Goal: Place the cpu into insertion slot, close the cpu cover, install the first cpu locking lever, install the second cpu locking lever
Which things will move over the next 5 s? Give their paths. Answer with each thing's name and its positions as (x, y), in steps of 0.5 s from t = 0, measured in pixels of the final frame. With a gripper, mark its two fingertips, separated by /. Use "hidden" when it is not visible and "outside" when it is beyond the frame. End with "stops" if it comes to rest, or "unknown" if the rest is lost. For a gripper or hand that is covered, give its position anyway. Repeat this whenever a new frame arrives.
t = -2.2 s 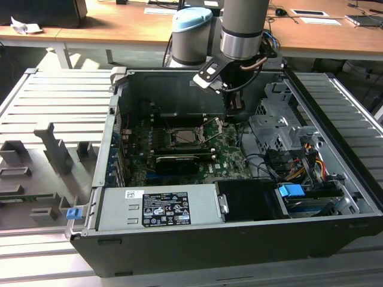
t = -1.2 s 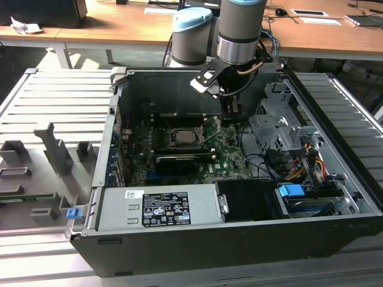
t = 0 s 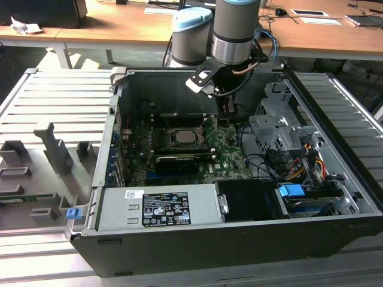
metal CPU cover: (208, 128) (207, 127) (206, 127) (205, 127) (204, 126) (203, 126) (202, 126) (202, 126) (201, 126) (201, 126) (191, 133)
gripper: (221, 126)/(221, 126) (219, 126)/(219, 126) (217, 126)/(217, 126) (215, 126)/(215, 126) (212, 126)/(212, 126) (211, 126)/(211, 126) (210, 126)/(210, 126) (209, 126)/(209, 126) stops

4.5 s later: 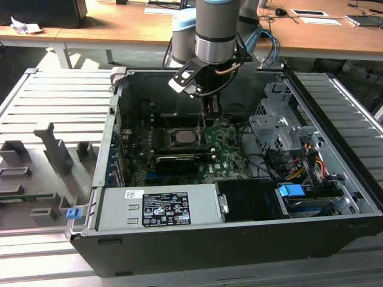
metal CPU cover: (201, 126) (191, 133) (186, 137) stops
gripper: (208, 126)/(208, 126) (206, 126)/(206, 126) (202, 128)/(202, 128) (198, 130)/(198, 130) (188, 131)/(188, 131) (186, 131)/(186, 131) (185, 132)/(185, 131) (185, 129)/(185, 129) (185, 128)/(185, 128) (185, 125)/(185, 125) (186, 121)/(185, 121)

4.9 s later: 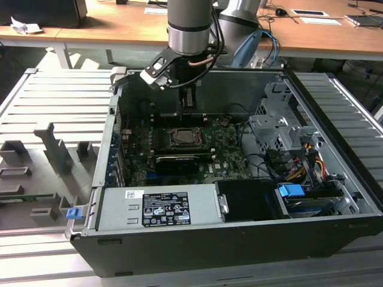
gripper: (185, 122)/(185, 122) (186, 119)/(186, 119) (186, 117)/(186, 116) stops

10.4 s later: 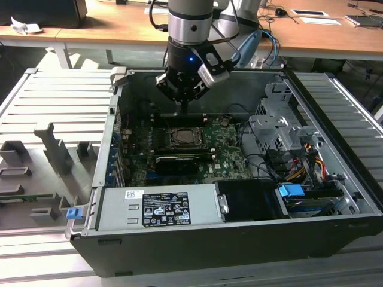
gripper: (183, 115)/(183, 115) (180, 115)/(180, 115) (178, 115)/(178, 115) (176, 115)/(175, 115) (174, 116)/(173, 116) (173, 116)/(173, 116) (168, 118)/(167, 118) stops

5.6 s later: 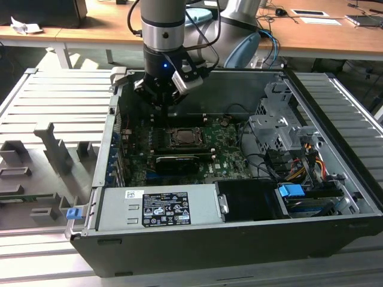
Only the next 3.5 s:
thin metal locking lever: (165, 120) (165, 120) (165, 120) (167, 119) (169, 119) (170, 118) (172, 118) (178, 121)
gripper: (163, 119)/(163, 119) (160, 121)/(160, 121) (157, 123)/(157, 123) (156, 121)/(156, 121) (156, 117)/(156, 117) (157, 115)/(157, 115) (167, 115)/(167, 115) (177, 116)/(177, 116)

